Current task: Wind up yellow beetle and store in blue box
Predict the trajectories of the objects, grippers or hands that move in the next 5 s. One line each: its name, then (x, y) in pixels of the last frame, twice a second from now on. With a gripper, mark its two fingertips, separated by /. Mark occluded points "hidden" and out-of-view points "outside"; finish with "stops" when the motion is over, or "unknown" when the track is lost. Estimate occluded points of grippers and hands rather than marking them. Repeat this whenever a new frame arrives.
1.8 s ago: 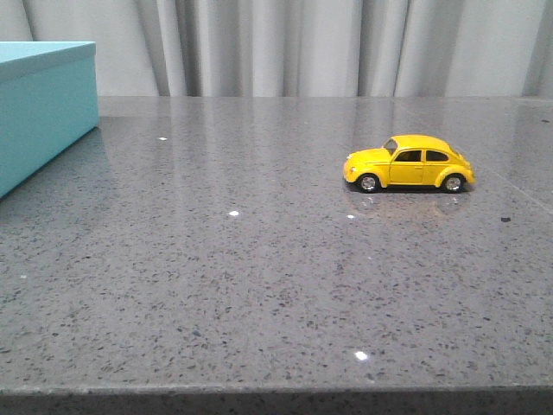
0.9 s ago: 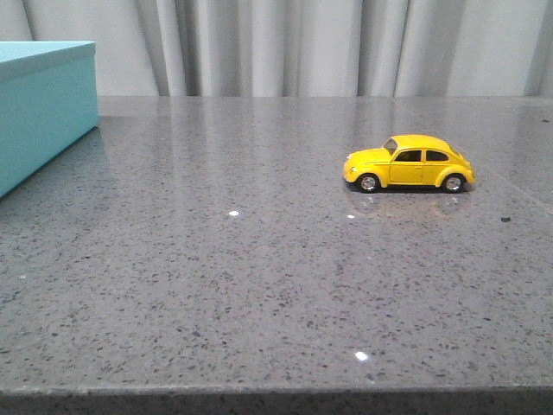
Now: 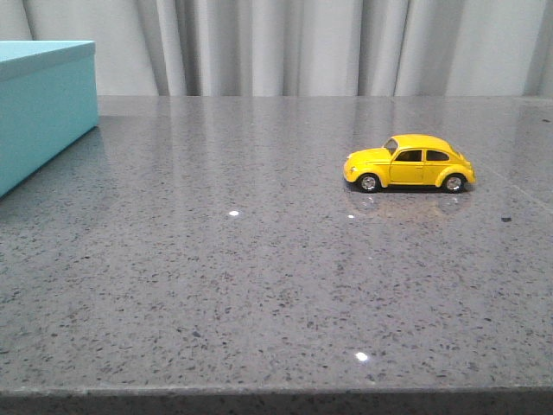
yellow toy beetle car: (409, 163) (409, 163) (409, 163) (409, 163) (409, 163) (407, 163) (400, 163) (407, 163) (477, 167) (460, 171) (292, 167)
robot's right gripper: outside outside outside outside (409, 30)/(471, 42) (370, 97)/(429, 106) (359, 131)/(417, 139) (361, 139)/(419, 146) (428, 138)/(485, 135) (481, 100)/(545, 97) outside/(504, 7)

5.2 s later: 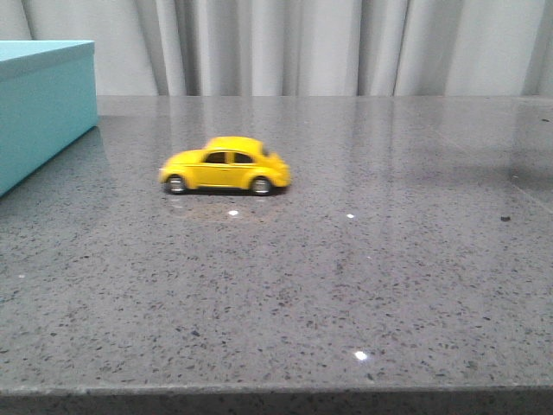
yellow toy beetle car: (225, 166) (125, 164) (86, 163) (86, 163) (86, 163) (86, 163) (115, 82) hidden hidden hidden hidden
robot's left gripper: outside outside outside (99, 67)/(103, 93) (112, 117)/(111, 143) (111, 150)/(108, 172) (131, 79)/(134, 95) outside outside outside outside

